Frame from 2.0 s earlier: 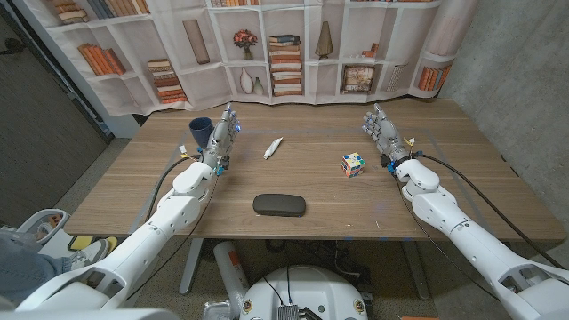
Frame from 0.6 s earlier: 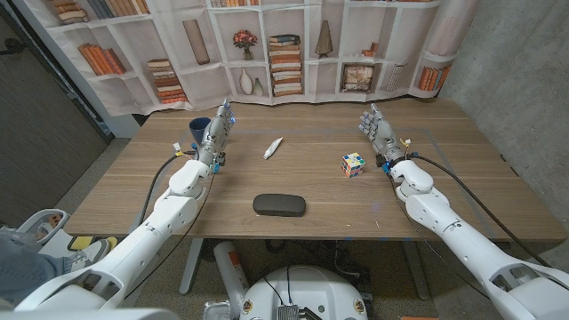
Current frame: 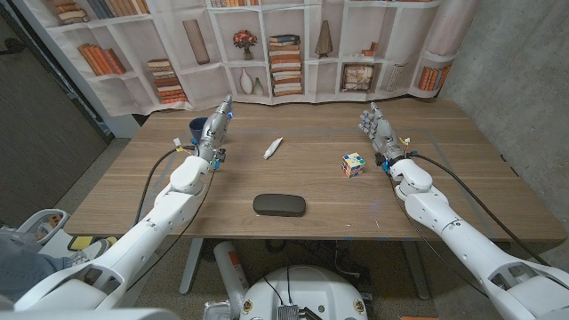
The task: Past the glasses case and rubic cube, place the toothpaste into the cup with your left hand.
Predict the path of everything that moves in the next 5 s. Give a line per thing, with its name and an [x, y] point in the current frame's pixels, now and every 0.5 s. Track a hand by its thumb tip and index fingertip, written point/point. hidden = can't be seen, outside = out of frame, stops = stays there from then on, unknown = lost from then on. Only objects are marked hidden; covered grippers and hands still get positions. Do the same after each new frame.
left robot hand: [230, 95]/[230, 102] [237, 96]/[234, 98] [246, 100]/[238, 98] [254, 104]/[242, 98] [259, 107]/[244, 99] [261, 110]/[246, 99] [264, 113]/[249, 101] [267, 117]/[254, 103] [270, 120]/[258, 106] [272, 122]/[260, 109] [275, 124]/[262, 112]

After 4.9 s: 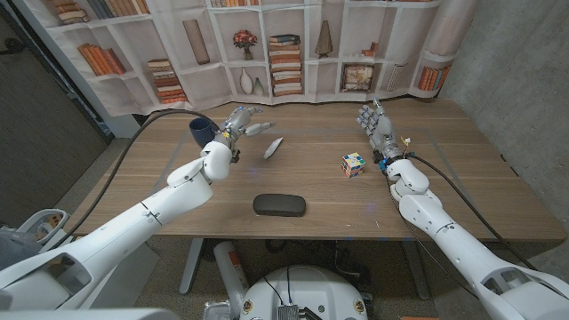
left robot hand: [275, 124]/[261, 111] [276, 127]/[263, 114] [277, 130]/[264, 118] [277, 132]/[265, 120] [280, 135]/[267, 124] [282, 137]/[268, 127] [282, 140]/[269, 130] [281, 144]/[269, 133] [281, 147]/[268, 137] [281, 151]/[268, 140] [282, 154]/[267, 144]

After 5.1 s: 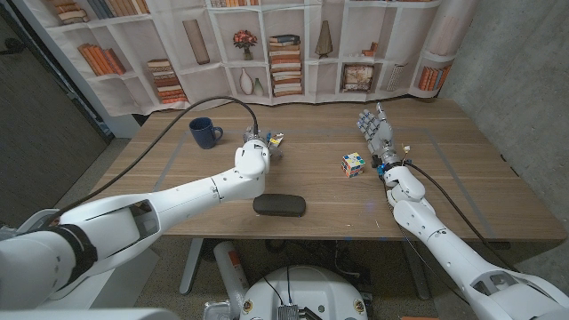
white toothpaste tube: [273, 148] [273, 148] [273, 148] [274, 148] [274, 148] [274, 148] [270, 145] [268, 140] [265, 136] [262, 133] [259, 129]
left robot hand: [282, 155]/[267, 145] [282, 156]/[267, 147] [275, 156]/[268, 147] [272, 155]/[268, 147] [271, 155]/[268, 147] [271, 154]/[268, 146] [269, 149]/[265, 142] [269, 143]/[264, 136] [268, 138]/[263, 132] [265, 134]/[261, 128] [262, 131]/[258, 124]

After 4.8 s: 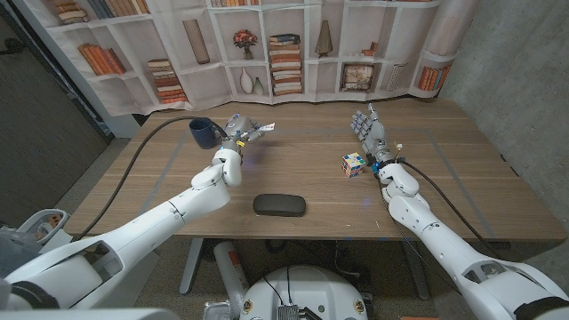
white toothpaste tube: [260, 131] [258, 126] [251, 122] [243, 117] [234, 113] [224, 111] [215, 108] [206, 105] [197, 105] stops
left robot hand: [263, 132]/[260, 125] [260, 128]/[255, 122] [253, 125]/[248, 118] [245, 121]/[241, 114] [237, 117]/[232, 111] [228, 115]/[223, 109] [219, 112]/[213, 107] [209, 110]/[203, 104] [200, 110]/[195, 104] stops

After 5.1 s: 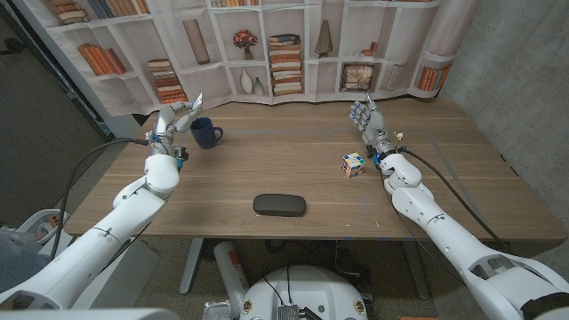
white toothpaste tube: [196, 105] [195, 105] [197, 103] [199, 105] [202, 108] [200, 113] [199, 116] [198, 118] [199, 122] [200, 127] [201, 128]

